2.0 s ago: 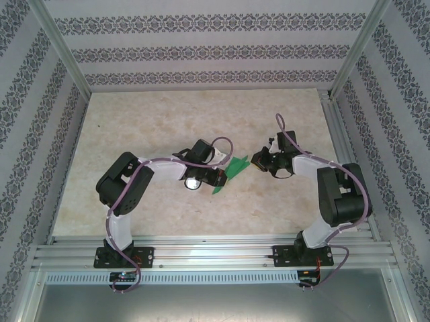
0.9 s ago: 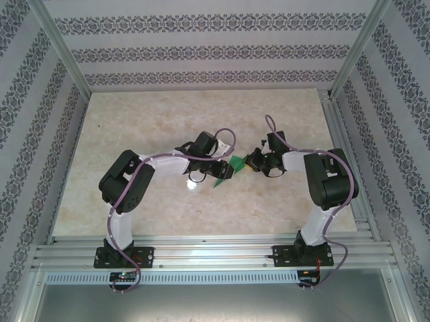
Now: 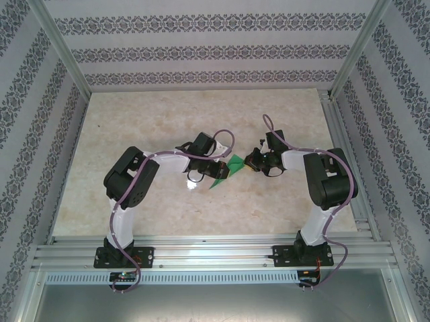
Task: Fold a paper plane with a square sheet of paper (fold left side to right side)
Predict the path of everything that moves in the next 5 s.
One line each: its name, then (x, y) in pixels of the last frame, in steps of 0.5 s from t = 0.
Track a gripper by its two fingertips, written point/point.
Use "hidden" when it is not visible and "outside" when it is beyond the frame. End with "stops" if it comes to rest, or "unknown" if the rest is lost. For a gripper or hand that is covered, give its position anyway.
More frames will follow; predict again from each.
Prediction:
robot's left gripper: (228, 175)/(228, 175) (226, 174)/(229, 175) (228, 166)/(233, 168) (227, 163)/(234, 166) (230, 166)/(232, 168) stops

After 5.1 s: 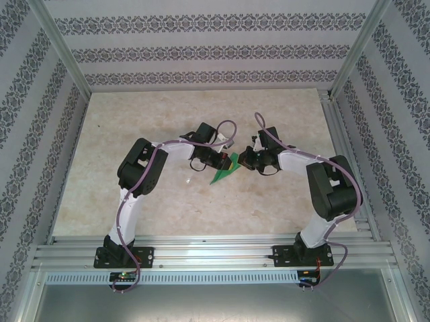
robot's left gripper: (231, 167)/(231, 168) (230, 167)/(231, 167) (230, 167)/(231, 167) (217, 162)/(221, 162) (215, 171)/(220, 172) (219, 176)/(222, 176) (220, 177)/(220, 177) (221, 177)/(221, 177) (220, 175)/(221, 175) (220, 175)/(221, 175) (212, 167)/(213, 167)
robot's right gripper: (238, 162)/(238, 162) (234, 162)/(235, 163) (234, 164)/(234, 164) (233, 164)/(233, 164) (233, 164)/(233, 164) (233, 164)/(233, 164) (235, 164)/(236, 165) (237, 159)/(239, 160) (231, 162)/(232, 163) stops

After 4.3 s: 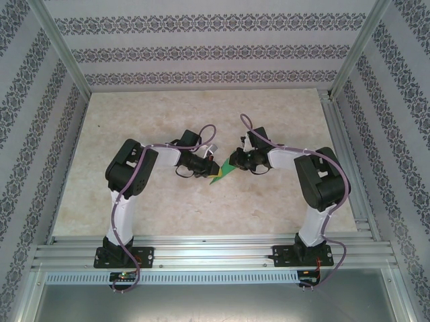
robot's left gripper: (220, 175)/(221, 175) (220, 174)/(220, 174) (204, 166)/(207, 166) (212, 164)/(214, 164) (220, 172)/(220, 172) stops

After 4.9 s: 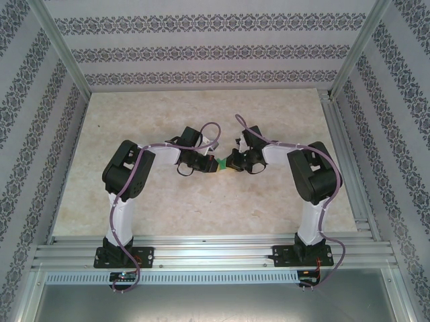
robot's left gripper: (217, 170)/(218, 170) (217, 170)/(218, 170) (217, 169)/(217, 169) (217, 169)/(217, 169) (216, 169)/(216, 169) (205, 173)/(205, 173) (199, 170)/(199, 170) (216, 168)/(216, 168) stops
robot's right gripper: (227, 166)/(227, 167) (242, 163)/(243, 163) (259, 158)/(260, 159) (227, 159)/(228, 159) (230, 162)/(231, 162) (231, 162)/(232, 162) (232, 161)/(232, 162) (231, 161)/(232, 162) (231, 155)/(232, 155) (221, 165)/(222, 165) (234, 164)/(235, 164)

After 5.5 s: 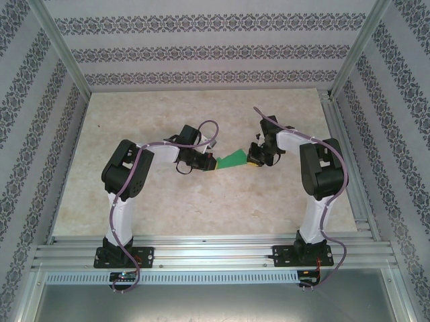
green folded paper: (231, 160) (229, 161) (227, 161) (222, 159) (215, 157) (208, 154) (207, 159) (208, 164) stops
robot's left gripper: (216, 168)/(216, 168) (209, 158)/(214, 159) (204, 161)/(209, 162) (215, 159)/(219, 160) (220, 163)/(220, 163) (204, 153)/(204, 154) (210, 174)/(210, 175) (207, 150)/(217, 156) (199, 166)/(209, 172) (195, 159)/(205, 161) (204, 158)/(207, 158)
robot's right gripper: (249, 163)/(250, 163) (261, 147)/(268, 149) (246, 150)/(257, 152) (245, 150)/(255, 152) (245, 152)/(255, 154) (249, 146)/(258, 151) (248, 149)/(256, 156) (243, 155)/(252, 162) (240, 153)/(249, 160) (234, 155)/(244, 162) (233, 156)/(243, 162)

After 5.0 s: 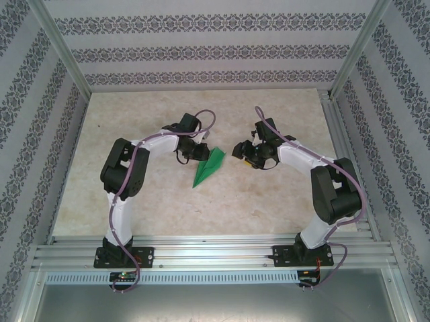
green folded paper: (208, 165) (208, 164) (208, 162) (208, 162) (208, 162) (214, 159) (225, 153) (228, 153) (231, 154) (234, 153) (236, 152)
robot's left gripper: (204, 158)/(207, 158) (200, 158)/(201, 158) (199, 156)/(200, 156) (200, 155)/(200, 155) (199, 155)/(200, 155) (197, 156)/(201, 153) (156, 136)/(168, 130) (149, 150)/(161, 143) stops
robot's right gripper: (233, 156)/(243, 162) (218, 157)/(229, 161) (204, 161)/(218, 165) (200, 166)/(213, 168) (203, 168)/(212, 169) (210, 168)/(210, 168) (227, 155)/(227, 155) (228, 162)/(232, 162) (229, 162)/(235, 162) (235, 161)/(238, 161) (234, 160)/(240, 159)

